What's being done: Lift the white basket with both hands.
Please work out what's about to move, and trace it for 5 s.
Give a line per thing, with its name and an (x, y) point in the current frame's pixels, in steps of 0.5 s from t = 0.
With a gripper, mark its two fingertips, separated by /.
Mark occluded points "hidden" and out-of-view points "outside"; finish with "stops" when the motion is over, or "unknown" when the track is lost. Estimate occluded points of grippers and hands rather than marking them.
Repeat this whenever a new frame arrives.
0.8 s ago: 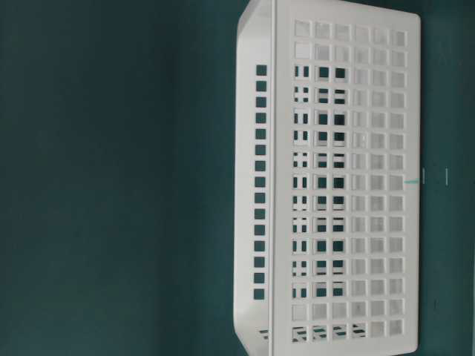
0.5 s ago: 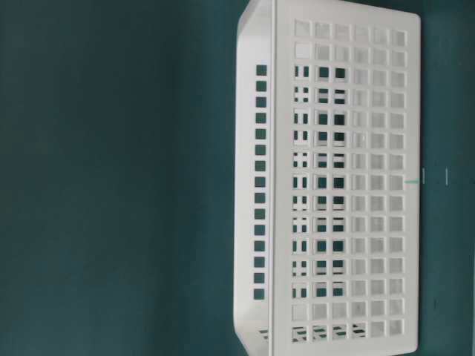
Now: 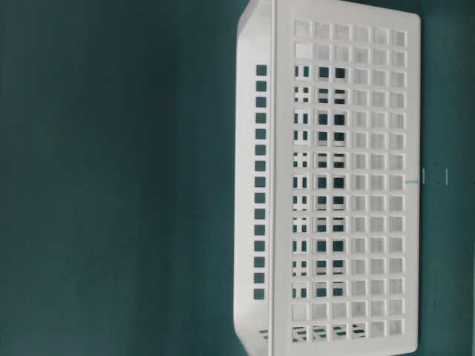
white plastic basket: (327, 178) (327, 178) (327, 178) (327, 178) (327, 178) (327, 178) (326, 178) (316, 177) (281, 175) (278, 173) (306, 174)
left black gripper: outside outside outside outside (251, 322)/(249, 318) (287, 314)/(285, 311) (319, 315)/(311, 312) (314, 329)/(296, 324) (274, 329)/(257, 324) (270, 337)/(254, 329) (293, 350)/(273, 346)
right black gripper: outside outside outside outside (255, 44)/(253, 47) (297, 50)/(295, 53) (329, 47)/(321, 53) (320, 32)/(301, 43) (282, 25)/(272, 38) (275, 14)/(272, 29) (307, 4)/(302, 12)

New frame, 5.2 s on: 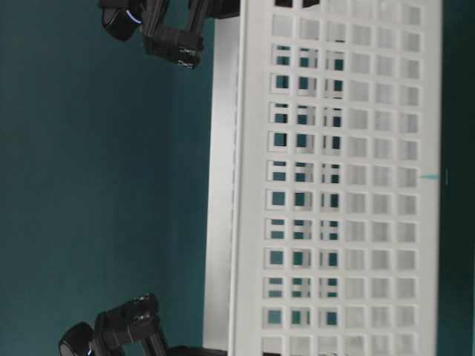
white plastic basket: (323, 175) (361, 177) (368, 178) (376, 178) (380, 178) stops
left black gripper: (306, 355)/(284, 355) (347, 355)/(321, 355) (363, 355)/(336, 355) (378, 355)/(352, 355) (386, 355)/(365, 355) (372, 355)/(366, 355) (347, 355)/(343, 355) outside outside outside outside
right black gripper: (327, 0)/(320, 2) (364, 0)/(348, 0) (378, 0)/(360, 0) (392, 0)/(373, 0) (398, 0)/(382, 1) (393, 34)/(389, 38) (391, 11)/(387, 15) outside outside outside outside

